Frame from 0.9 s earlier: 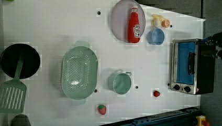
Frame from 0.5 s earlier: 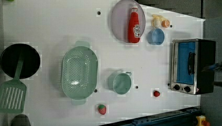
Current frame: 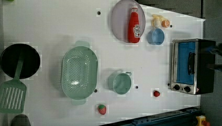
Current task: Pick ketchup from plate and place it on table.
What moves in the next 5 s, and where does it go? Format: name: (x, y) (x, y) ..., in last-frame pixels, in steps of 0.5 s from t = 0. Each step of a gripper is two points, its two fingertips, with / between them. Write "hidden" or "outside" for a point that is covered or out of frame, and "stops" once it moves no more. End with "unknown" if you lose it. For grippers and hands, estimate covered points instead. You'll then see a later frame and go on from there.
red ketchup bottle: (134, 26) (134, 26) (134, 26) (134, 26) (134, 26) (134, 26) (135, 24) (144, 27) (183, 27) (191, 48) (171, 66)
robot gripper: (205, 67)/(206, 50) (176, 55)/(177, 45) (147, 43)/(149, 40) (136, 38)/(138, 36) (131, 34)/(132, 32) (125, 31)/(126, 29) (127, 28)/(128, 26) (136, 31)/(137, 29) (172, 30)/(173, 29) (180, 50)/(181, 49) (161, 67)/(163, 67)

